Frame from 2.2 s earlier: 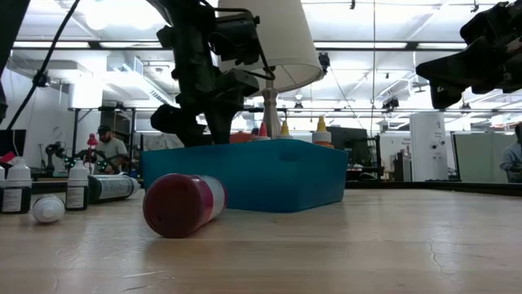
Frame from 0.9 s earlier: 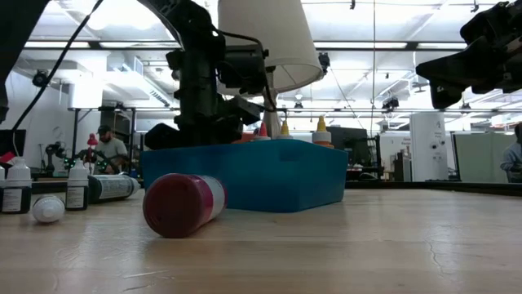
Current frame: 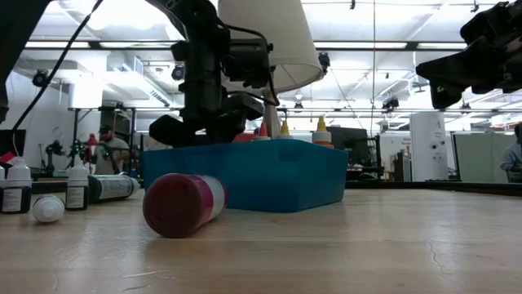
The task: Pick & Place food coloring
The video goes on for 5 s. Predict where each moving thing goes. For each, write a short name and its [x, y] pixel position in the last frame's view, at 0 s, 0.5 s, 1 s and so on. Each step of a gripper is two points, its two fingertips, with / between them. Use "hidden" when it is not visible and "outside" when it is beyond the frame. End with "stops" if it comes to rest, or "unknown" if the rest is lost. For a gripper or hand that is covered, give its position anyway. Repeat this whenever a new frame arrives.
robot's left gripper: [200, 178]/[219, 174] [206, 178]/[226, 174] [199, 185]/[220, 183] [197, 185]/[220, 184] [194, 191]/[216, 190] [199, 191]/[222, 190] [198, 193]/[216, 192] [202, 193]/[212, 193] [203, 196]/[207, 196] [205, 193]/[209, 193] [202, 183]/[205, 183]

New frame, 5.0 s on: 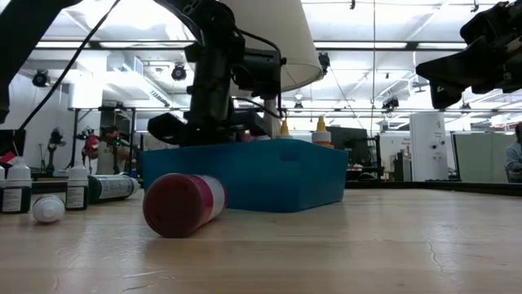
small dark food coloring bottle with white cap: hidden hidden [213, 109] [244, 59] [242, 26] hidden [106, 8] [59, 11] [42, 88] [57, 118] [66, 141]
robot's left gripper: [202, 183]/[205, 183] [208, 152]/[211, 152] [222, 113]/[225, 112] [277, 52]/[279, 48] [257, 15]/[257, 9] outside outside outside [70, 48]/[53, 41] [83, 78]/[67, 73] [92, 101]/[76, 97]

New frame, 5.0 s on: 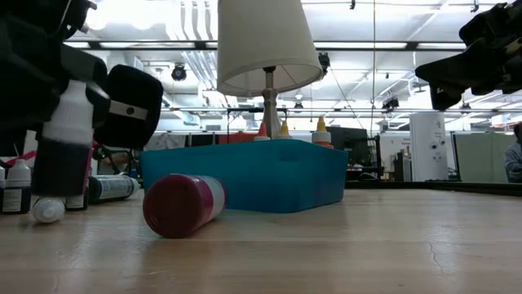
small dark food coloring bottle with white cap: [66, 141] [83, 157] [100, 166] [113, 148] [113, 164] [137, 136] [167, 121] [204, 188] [228, 208] stops
large red food coloring bottle: [184, 204] [184, 204] [184, 204] [184, 204] [184, 204] [184, 204] [184, 204] [190, 204] [210, 205] [227, 206] [216, 206]
robot's left gripper: [92, 101]/[76, 97] [104, 124]/[88, 121] [128, 132]/[114, 130] [143, 105]/[129, 101] [143, 119]/[130, 117] [168, 91]/[156, 86] [199, 73]/[187, 68] [237, 135]/[228, 133] [261, 154]/[254, 153] [270, 158]/[241, 150] [244, 117]/[211, 104]

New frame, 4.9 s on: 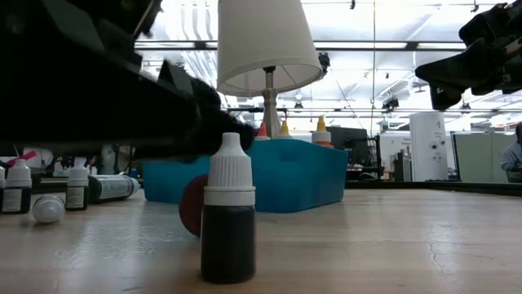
small dark food coloring bottle with white cap: [228, 210] [228, 210] [228, 210] [228, 210] [228, 210] [228, 210] [228, 210] [228, 210] [235, 208] [248, 154] [262, 72]
robot's left gripper: [249, 130]/[216, 119] [223, 79]/[187, 64] [229, 44]/[191, 30] [256, 50]/[213, 42] [273, 96]/[223, 90] [260, 149]/[203, 151] [269, 152]/[214, 156] [284, 177]/[232, 186] [282, 184]/[247, 190] [266, 148]/[256, 149] [278, 64]/[275, 63]

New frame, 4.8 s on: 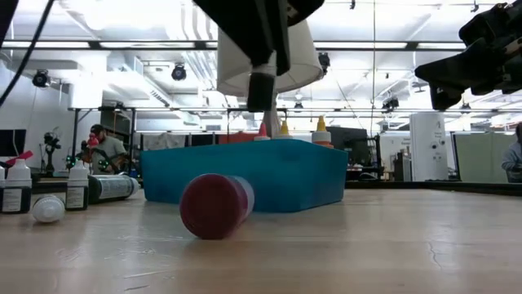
small dark food coloring bottle with white cap: [263, 75] [260, 66] [239, 62] [217, 58] [214, 75] [216, 117] hidden hidden hidden hidden hidden
robot's left gripper: [279, 68]/[274, 67] [269, 58]/[267, 57] [250, 15]/[247, 13] [231, 32]/[229, 30] [214, 67]/[213, 66] [224, 111]/[223, 111] [210, 147]/[209, 147] [205, 162]/[204, 162] [201, 170]/[200, 170] stops

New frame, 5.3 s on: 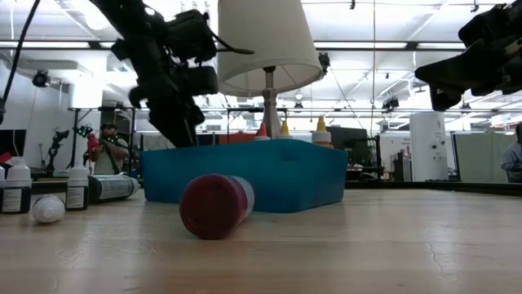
small food coloring bottle with white cap: [48, 208] [48, 208] [48, 208] [48, 208] [48, 208] [44, 209] [39, 209] [46, 208] [48, 208] [57, 207] [103, 161]
robot's left gripper: [201, 153]/[197, 152] [185, 113]/[179, 110] [165, 84]/[152, 78] [112, 60]/[88, 50] [66, 79]/[29, 69] [73, 136]/[34, 133] [67, 199]/[27, 202] [82, 203]/[46, 207] [78, 212]/[42, 217] [73, 217]/[49, 220] [109, 173]/[92, 173]

